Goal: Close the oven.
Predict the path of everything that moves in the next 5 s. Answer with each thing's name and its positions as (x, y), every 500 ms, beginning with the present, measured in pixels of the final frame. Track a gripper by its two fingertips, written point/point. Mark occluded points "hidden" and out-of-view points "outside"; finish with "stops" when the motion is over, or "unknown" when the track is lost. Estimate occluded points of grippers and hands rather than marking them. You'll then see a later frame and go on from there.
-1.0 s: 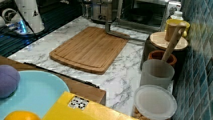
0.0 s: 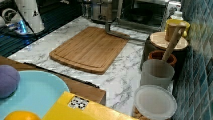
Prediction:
toaster oven door: (132, 31) (132, 31) (132, 31) (132, 31) (132, 31) (132, 31) (132, 31) (132, 29) (134, 26) (136, 21) (139, 16)
robot gripper: outside outside outside (109, 34)/(112, 34) (115, 32)/(118, 32) (119, 33)/(122, 34) (121, 36)/(124, 36) (122, 33)/(125, 34) (122, 31)/(125, 32) outside outside

